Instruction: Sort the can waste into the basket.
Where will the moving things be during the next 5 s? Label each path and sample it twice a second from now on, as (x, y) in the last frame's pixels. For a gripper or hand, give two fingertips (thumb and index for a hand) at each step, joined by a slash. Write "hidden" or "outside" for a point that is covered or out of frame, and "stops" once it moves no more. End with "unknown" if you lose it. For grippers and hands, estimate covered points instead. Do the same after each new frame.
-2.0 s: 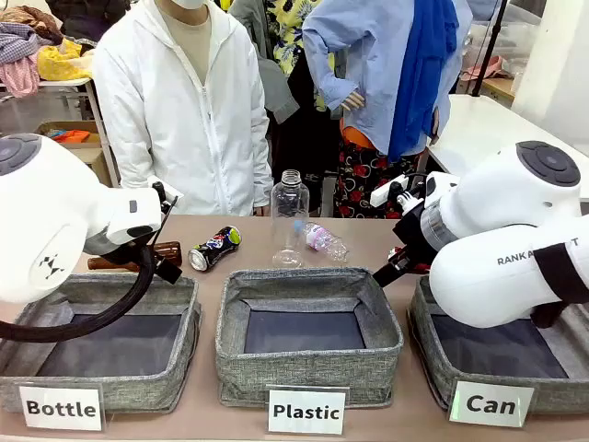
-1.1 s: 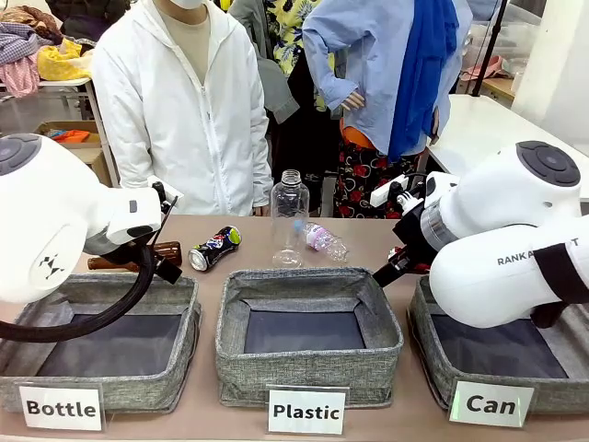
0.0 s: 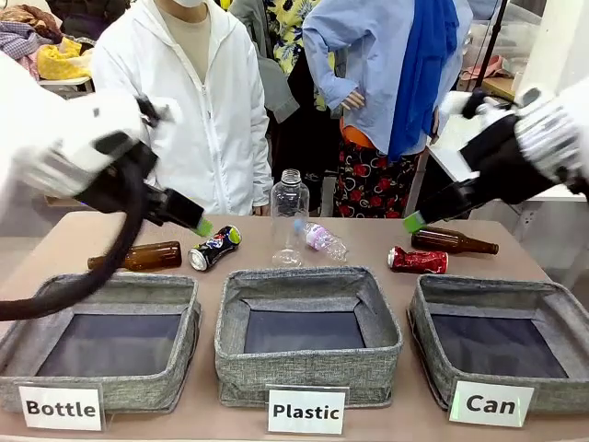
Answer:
brown glass bottle: (451, 241) (451, 241) (451, 241) (451, 241) (451, 241) (451, 241) (447, 239) (360, 177) (241, 167) (174, 217) (123, 338)
hand on the left: outside outside outside outside outside outside outside (238, 184)/(240, 194) (244, 152)/(244, 180) (181, 201)/(169, 233) (125, 315)/(105, 350)
hand on the right: (256, 214)/(262, 220) (256, 214)/(262, 220) (256, 214)/(263, 221) outside outside (421, 226)/(444, 222) (429, 229)/(450, 227) (341, 186)/(358, 169) (245, 154)/(254, 168) (221, 171)/(227, 187) (231, 185)/(244, 199)
robot's left gripper: (209, 234)/(170, 221) (52, 142)/(45, 172) outside outside outside (122, 180)/(102, 194) (152, 208)/(122, 202) (166, 212)/(141, 199) (169, 195)/(147, 187) (24, 181)/(8, 185) outside
robot's right gripper: (439, 217)/(406, 227) (517, 214)/(504, 183) (573, 237)/(580, 193) stops

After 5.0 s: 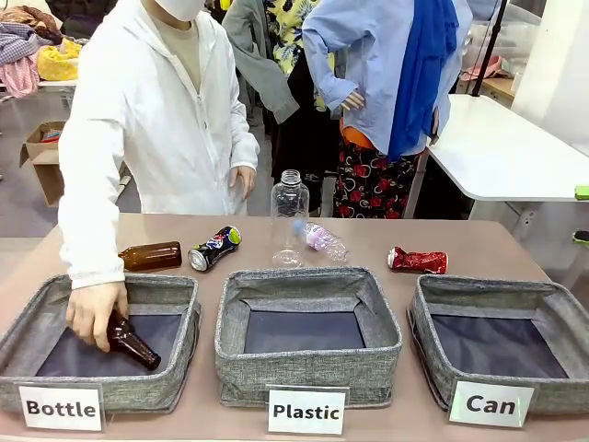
brown glass bottle: (123, 338) (102, 338) (77, 348) stops
brown glass bottle: (139, 257) (139, 257) (139, 257) (139, 257) (139, 257) (139, 257) (140, 231) (136, 266) (139, 327) (134, 334) (134, 334)
hand on the left: (125, 315)/(105, 350) (156, 186)/(150, 201) (201, 177)/(196, 186) (178, 198)/(167, 210) (155, 219)/(139, 234) (151, 265)/(137, 272) (153, 221)/(143, 246) (151, 253)/(129, 281) (156, 295)/(127, 321) (162, 250)/(147, 275) (193, 197)/(189, 214)
hand on the right: (231, 185)/(244, 199) (248, 214)/(255, 219) (248, 214)/(254, 219) (250, 214)/(256, 220) (252, 215)/(258, 220) (255, 215)/(260, 221) (255, 215)/(260, 221) (254, 215)/(260, 221) (252, 215)/(258, 220) (250, 214)/(256, 220) (248, 214)/(253, 219)
robot's left gripper: outside outside (19, 166)/outside (163, 187)/(134, 172) (197, 203)/(174, 186) (114, 180)/(98, 169) outside outside outside outside outside

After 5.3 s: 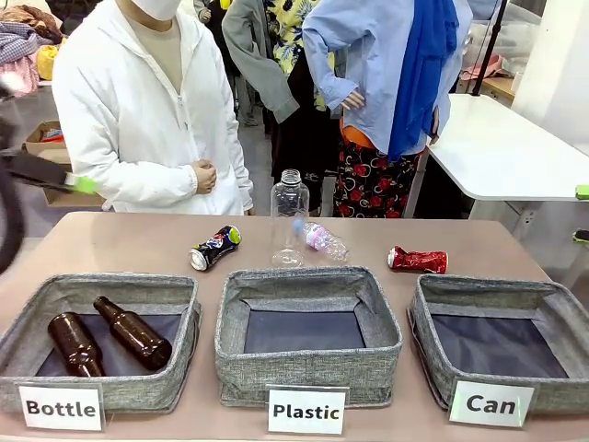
black Pepsi can: (215, 248) (215, 248) (215, 248) (215, 248) (215, 248) (206, 232) (162, 225) (115, 241) (141, 244) (174, 239) (291, 254)
small plastic bottle with pink label: (322, 240) (322, 240) (322, 240) (322, 240) (322, 240) (330, 238) (347, 250) (336, 300) (317, 330) stops
hand on the left: (212, 166)/(214, 177) (212, 166)/(217, 176) (220, 165)/(224, 175) (242, 168)/(247, 177) (264, 170)/(270, 180) (269, 173)/(273, 183) (270, 175)/(274, 187) (265, 177)/(271, 189) (256, 176)/(264, 188) (225, 174)/(234, 184) (215, 179)/(222, 188)
hand on the right: (247, 214)/(251, 219) (247, 215)/(251, 220) (252, 214)/(258, 220) (281, 216)/(294, 223) (310, 219)/(330, 226) (318, 220)/(343, 231) (341, 223)/(363, 241) (341, 249)/(361, 279) (335, 197)/(350, 214) outside outside
robot's left gripper: (93, 191)/(74, 189) (188, 211)/(169, 197) (215, 232)/(198, 219) (227, 250)/(208, 239) (223, 258)/(217, 255) (218, 248)/(217, 248) (185, 221)/(179, 214) (110, 269)/(118, 256) (133, 264)/(141, 252) (179, 253)/(186, 242) (329, 252)/(324, 243)

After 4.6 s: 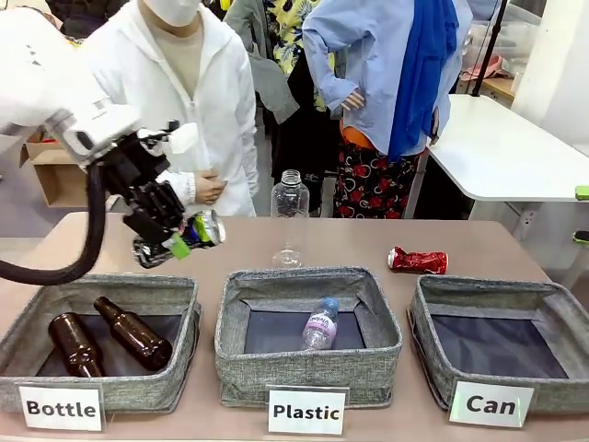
black Pepsi can: (179, 239) (320, 258) (460, 278) (480, 283) (496, 333) (502, 347) stops
small plastic bottle with pink label: (320, 331) (320, 331) (320, 331) (320, 331) (320, 331) (320, 331) (329, 332) (342, 333) stops
large clear plastic bottle: (290, 220) (290, 220) (290, 220) (290, 220) (290, 220) (284, 251) (284, 292) (291, 319) stops
hand on the left: (218, 174)/(226, 183) (214, 181)/(221, 190) (211, 187)/(215, 196) (254, 204)/(256, 215) (274, 218)/(288, 238) (274, 239)/(288, 264) (273, 251)/(286, 278) (259, 229)/(271, 251) (222, 183)/(228, 196) (214, 174)/(219, 185) (215, 175)/(219, 185)
robot's left gripper: (185, 255)/(191, 244) (372, 255)/(365, 246) (492, 298)/(483, 283) (502, 304)/(486, 271) (503, 305)/(488, 272) (497, 305)/(481, 267) (471, 291)/(452, 257) (467, 288)/(447, 257) (406, 242)/(376, 239) (214, 177)/(205, 203) (33, 175)/(54, 213)
robot's right gripper: (573, 236)/(576, 192) outside outside outside outside outside outside outside outside (509, 218)/(504, 181) (460, 234)/(458, 187)

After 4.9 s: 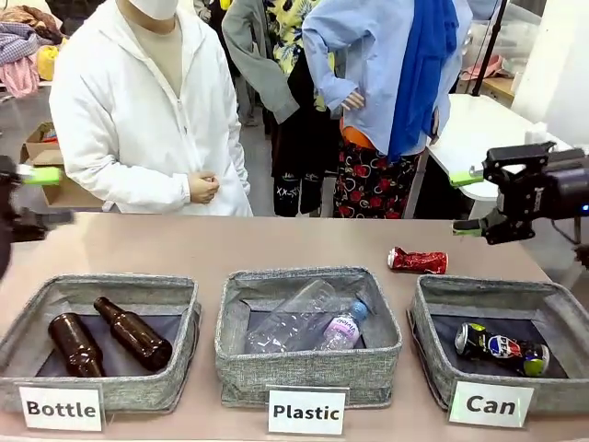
robot's left gripper: (56, 178)/(73, 215) (72, 184)/(86, 219) stops
robot's right gripper: (454, 229)/(452, 182) (459, 236)/(457, 189) (457, 234)/(454, 188) (457, 235)/(454, 190) (484, 241)/(451, 227) (486, 242)/(445, 231) (481, 230)/(443, 228) (437, 224)/(426, 242) (417, 224)/(424, 248) (419, 239)/(421, 261) (407, 258)/(409, 277)

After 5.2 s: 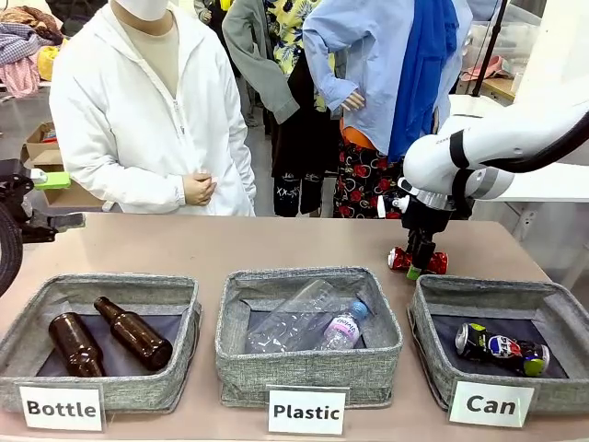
crushed red can: (418, 261) (418, 261) (424, 257) (436, 231) (485, 245) (518, 291) (519, 300) (509, 329) stops
robot's right gripper: (408, 260)/(410, 278) (410, 269)/(410, 274) (414, 270)/(415, 276) (424, 252)/(424, 252) (473, 270)/(473, 270) (511, 319)/(511, 319) (503, 302)/(524, 326) (503, 305)/(525, 329) (481, 290)/(497, 315) (428, 232)/(433, 228) (423, 183)/(444, 153)

